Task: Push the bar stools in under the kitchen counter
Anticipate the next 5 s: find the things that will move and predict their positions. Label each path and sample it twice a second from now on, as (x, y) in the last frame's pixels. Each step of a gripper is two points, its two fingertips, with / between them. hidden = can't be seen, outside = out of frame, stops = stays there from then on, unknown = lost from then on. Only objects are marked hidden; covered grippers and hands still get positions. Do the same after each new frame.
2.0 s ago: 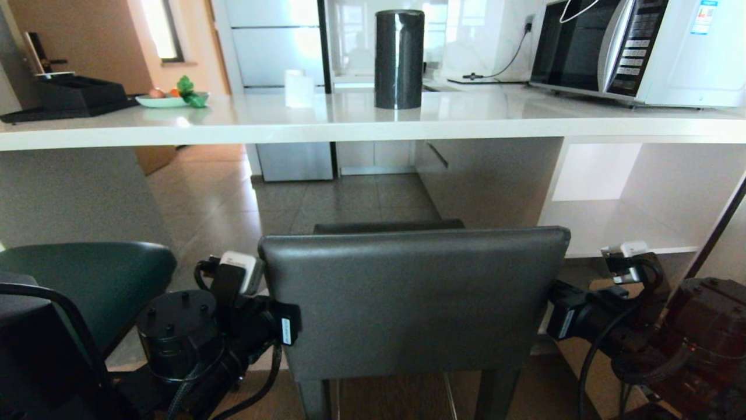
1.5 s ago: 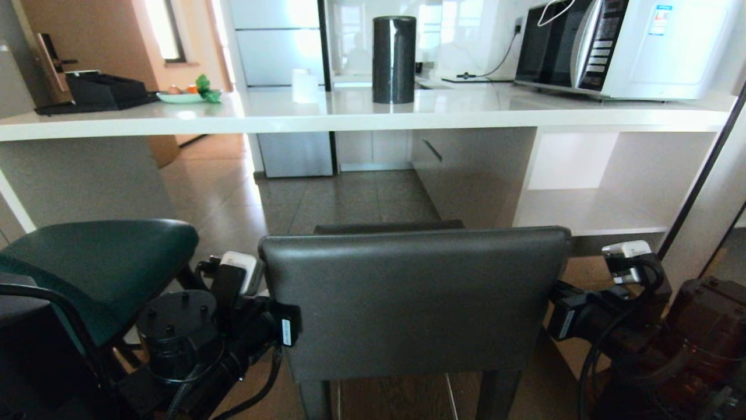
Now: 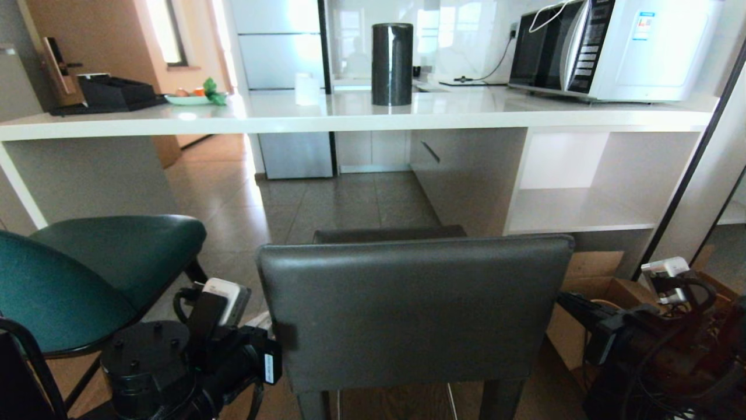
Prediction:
gray leather bar stool: (414, 321) (414, 321) (410, 318) (406, 312) stops
left gripper: (281, 308)/(286, 313) (306, 307)/(310, 312) (315, 304)/(319, 308) (321, 296)/(324, 300) (322, 293)/(325, 297) (255, 288)/(260, 292) (177, 294)/(182, 298) (98, 300)/(103, 305) (19, 307)/(24, 313) outside outside
right gripper: (559, 292)/(556, 297) (536, 286)/(533, 291) (514, 283)/(511, 287) (502, 278)/(499, 282) (499, 276)/(495, 281) (540, 261)/(537, 267) outside outside outside outside outside

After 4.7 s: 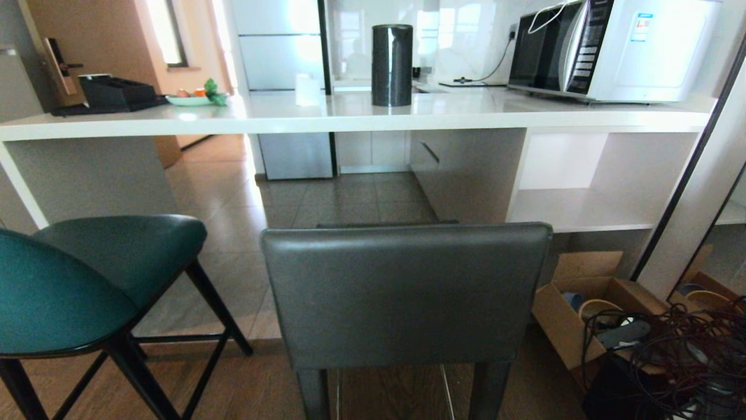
gray leather bar stool: (404, 309) (404, 309) (404, 309) (404, 309) (404, 309) (444, 309) (505, 308) (552, 307) (586, 306) (607, 307) (625, 308)
teal leather bar stool: (105, 303) (105, 303) (105, 303) (105, 303) (105, 303) (113, 303) (128, 303) (149, 303) (179, 304) (227, 304) (283, 303)

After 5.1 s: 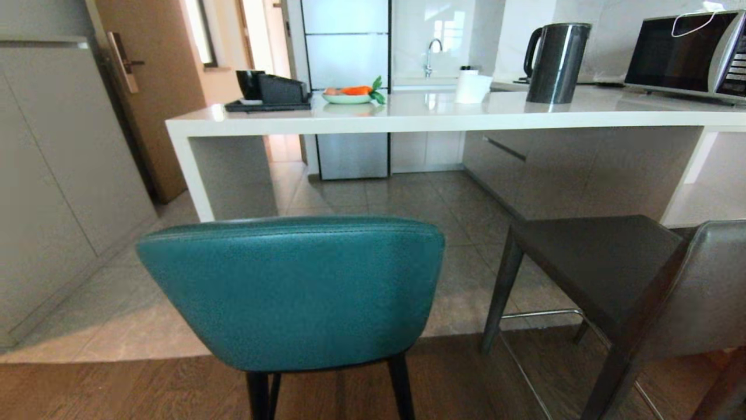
gray leather bar stool: (629, 308) (646, 306) stops
teal leather bar stool: (298, 303) (370, 302) (378, 303) stops
left gripper: outside outside outside outside outside (89, 294)/(96, 300) (183, 269)/(189, 274) (224, 270)/(229, 275) (243, 274)/(248, 279) (259, 287)/(263, 291) (274, 283)/(278, 287)
right gripper: outside outside outside outside outside (715, 274)/(711, 281) (635, 225)/(630, 232) (597, 220)/(592, 227) (559, 225)/(554, 231) (529, 228)/(525, 234) (508, 229)/(504, 234)

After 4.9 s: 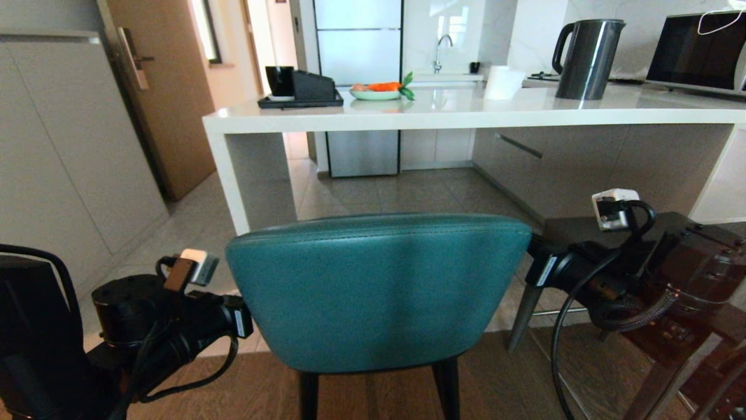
gray leather bar stool: (648, 306) (648, 306) (648, 306) (648, 306) (648, 306) (653, 311) (660, 320) stops
teal leather bar stool: (378, 303) (378, 298) (369, 287) (375, 280) (375, 278) (369, 271) (368, 251) (352, 255) (336, 260) (337, 286) (338, 292)
left gripper: (272, 284)/(276, 288) (279, 280)/(283, 285) (284, 272)/(288, 276) (294, 262)/(298, 267) (296, 260)/(300, 265) (290, 260)/(294, 265) (290, 260)/(294, 265) (274, 262)/(278, 267) (259, 265)/(262, 269) (237, 250)/(240, 254) (242, 233)/(245, 238)
right gripper: (514, 229)/(511, 234) (491, 229)/(488, 233) (470, 222)/(466, 226) (470, 219)/(466, 224) (467, 217)/(464, 222) (463, 215)/(459, 220) (459, 220)/(456, 225) (446, 214)/(443, 219) (433, 208)/(430, 213) (455, 231)/(451, 236) (467, 288)/(464, 294)

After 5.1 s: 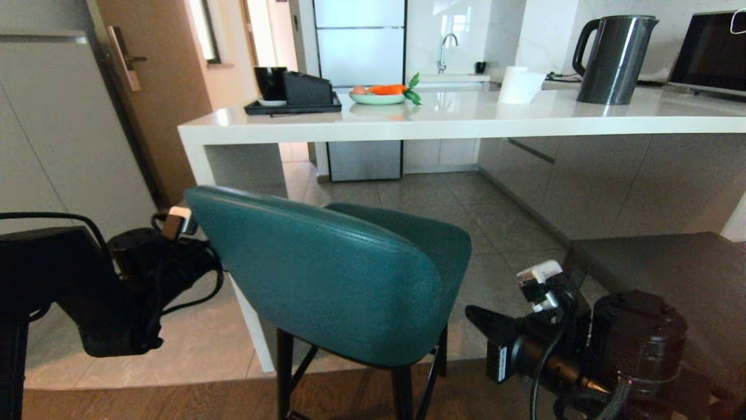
teal leather bar stool: (338, 292) (337, 285) (346, 274) (359, 268) (359, 266) (359, 266) (359, 266) (358, 264) (357, 257) (356, 246) (358, 242)
left gripper: (245, 229)/(248, 233) (260, 233)/(263, 238) (275, 239)/(279, 244) (287, 244)/(290, 248) (279, 240)/(282, 245) (271, 236)/(275, 240) (275, 236)/(279, 240) (288, 241)/(292, 246) (293, 232)/(296, 237) (297, 221)/(301, 226) (300, 216)/(304, 221)
right gripper: (470, 306)/(466, 312) (439, 302)/(435, 307) (428, 285)/(425, 290) (433, 272)/(430, 277) (445, 246)/(441, 251) (453, 225)/(449, 229) (446, 216)/(443, 220) (434, 215)/(431, 220) (424, 209)/(421, 213) (417, 196)/(414, 201) (413, 194)/(410, 199)

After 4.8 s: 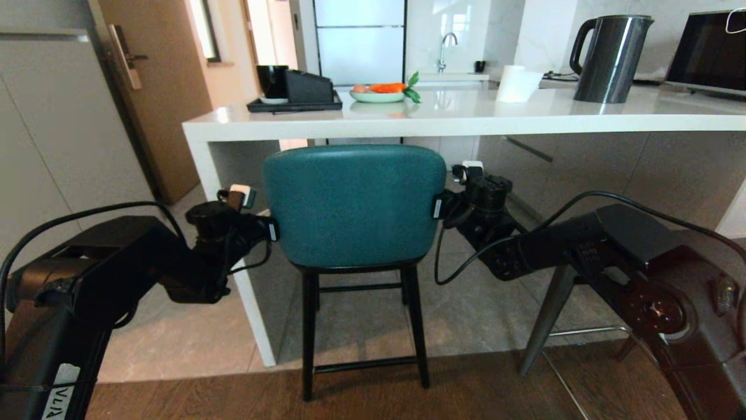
left gripper: (300, 216)/(303, 220) (302, 217)/(305, 222) (303, 219)/(306, 223) (289, 220)/(292, 225) (248, 223)/(253, 227) (208, 225)/(214, 230) (149, 218)/(155, 224) (31, 199)/(39, 205) outside outside outside
right gripper: (413, 194)/(409, 198) (415, 194)/(411, 199) (417, 195)/(413, 200) (437, 195)/(434, 200) (498, 194)/(493, 199) (558, 192)/(553, 198) (594, 191)/(589, 197) outside outside outside outside

